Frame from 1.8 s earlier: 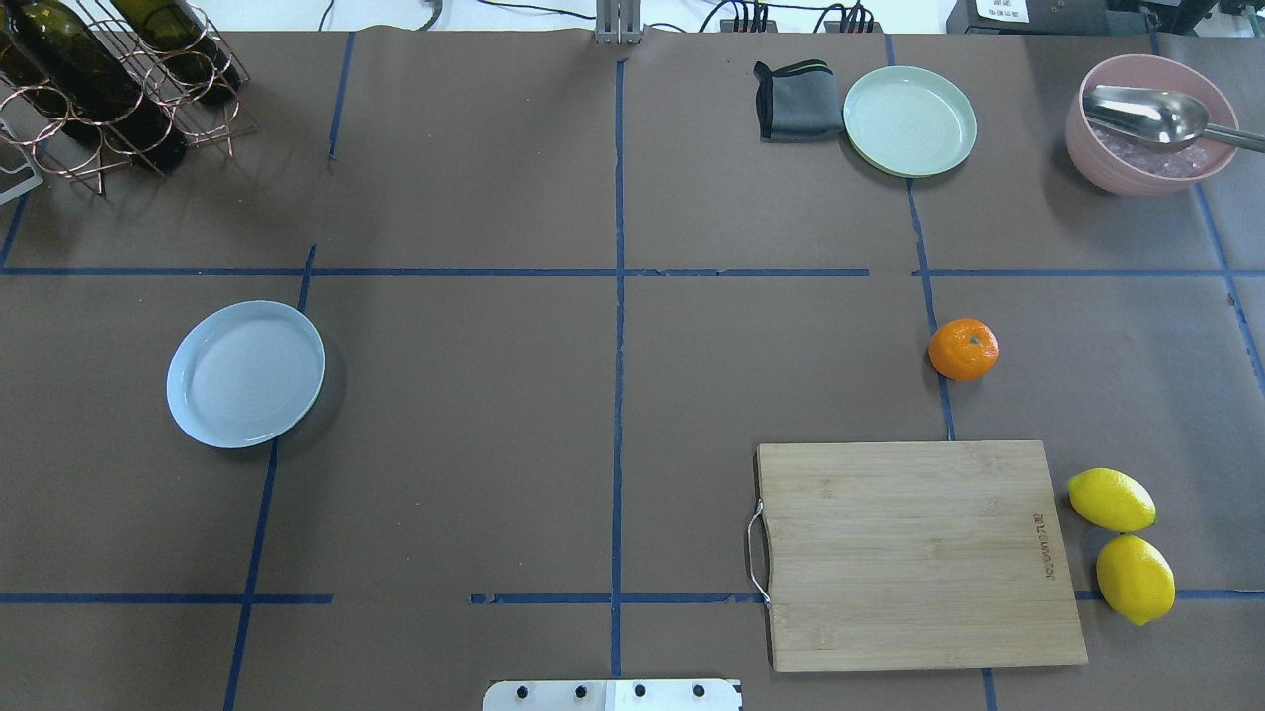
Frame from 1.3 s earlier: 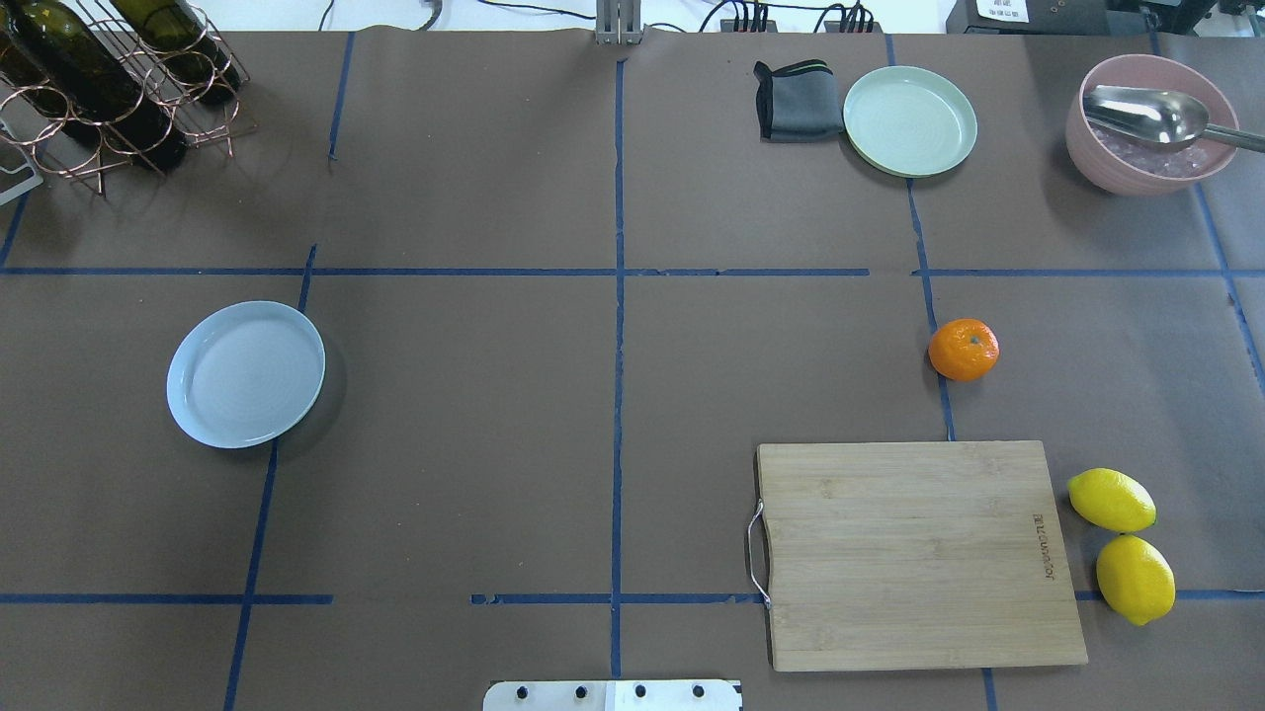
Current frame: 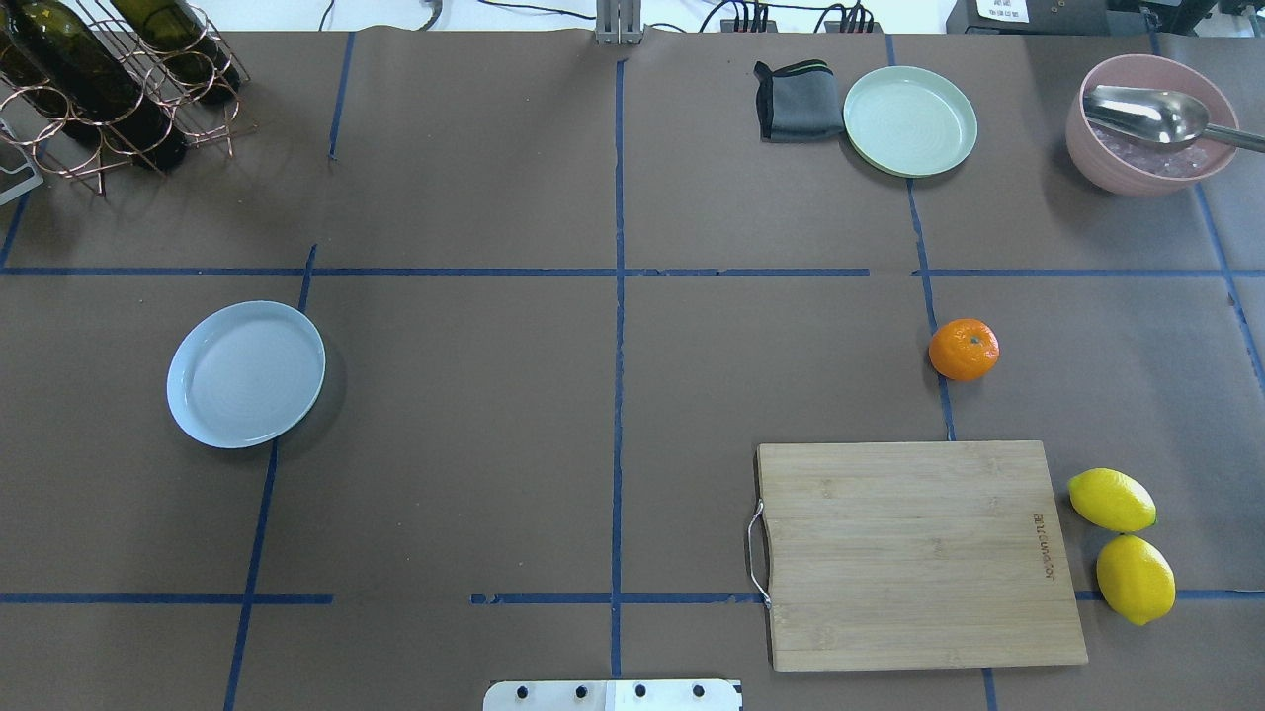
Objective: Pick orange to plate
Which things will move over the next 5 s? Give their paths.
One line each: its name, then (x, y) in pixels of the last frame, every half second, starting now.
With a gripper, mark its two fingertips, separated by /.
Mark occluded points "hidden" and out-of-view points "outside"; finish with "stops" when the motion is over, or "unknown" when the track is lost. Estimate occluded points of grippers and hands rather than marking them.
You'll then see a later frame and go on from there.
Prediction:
light blue plate: (245, 373) (245, 373) (245, 373) (247, 375) (287, 367) (381, 337) (467, 343) (554, 349) (627, 354) stops
robot's left gripper: outside/(52, 286) (95, 351)/(151, 352) (146, 384)/(193, 381) (170, 388)/(185, 387) (199, 383)/(201, 383) (340, 324)/(342, 324) (515, 345)/(517, 344) (552, 363)/(558, 361) (501, 354)/(547, 347) (272, 238)/(352, 251) outside/(27, 186)
robot's right gripper: outside outside outside outside outside outside outside outside outside (1252, 256)/outside (1136, 227)/(1208, 219)

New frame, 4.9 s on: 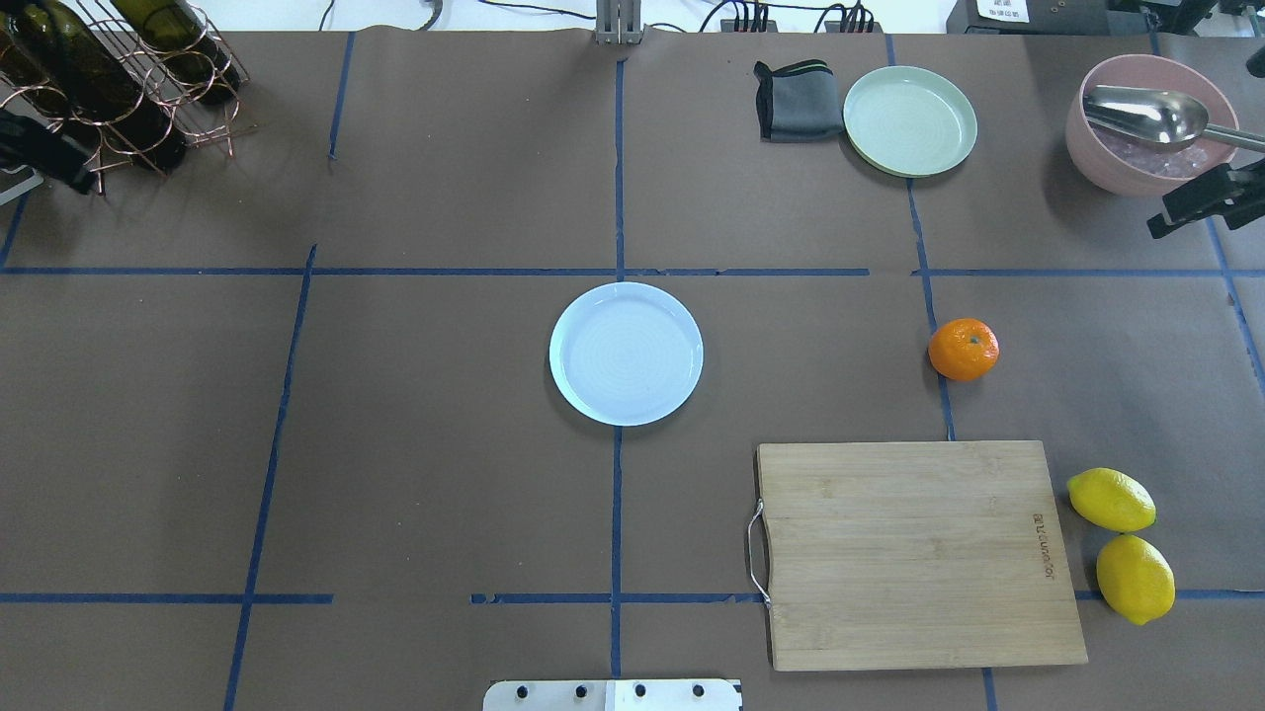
orange: (963, 350) (963, 350) (963, 350) (963, 350) (963, 350) (963, 350) (963, 350) (889, 330) (757, 303) (628, 323) (618, 338)
robot's left gripper: (14, 154)/(96, 187) outside outside stops
robot's right gripper: (1158, 231)/(1228, 222) (1089, 219)/(1162, 210) (1002, 261)/(1074, 249) (937, 304)/(1008, 294) (921, 331)/(991, 320) (925, 340)/(995, 327) (917, 354)/(984, 340) (863, 330)/(918, 320) (717, 295)/(776, 294) (611, 315)/(666, 318) (597, 333)/(653, 336)

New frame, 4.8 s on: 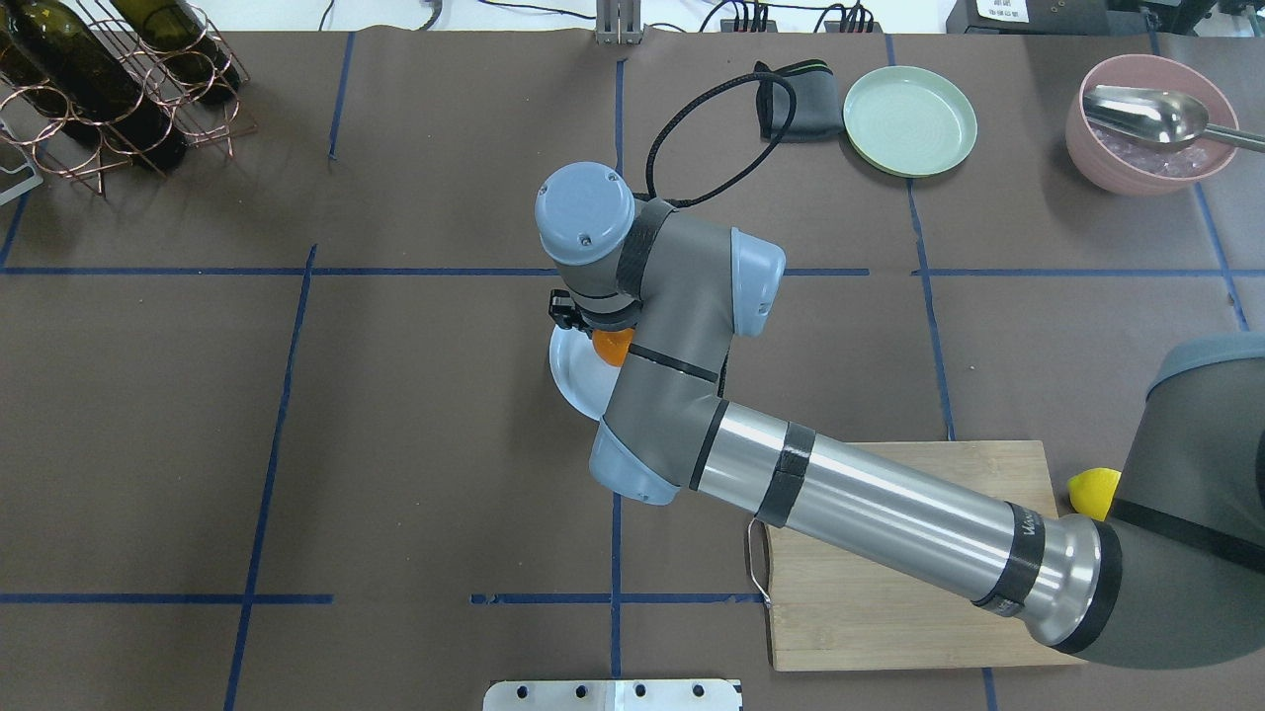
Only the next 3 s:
robot's right gripper: (599, 329)/(654, 333) (590, 324)/(660, 328) (678, 250)/(754, 248) (955, 194)/(1033, 168) (1259, 195)/outside outside outside

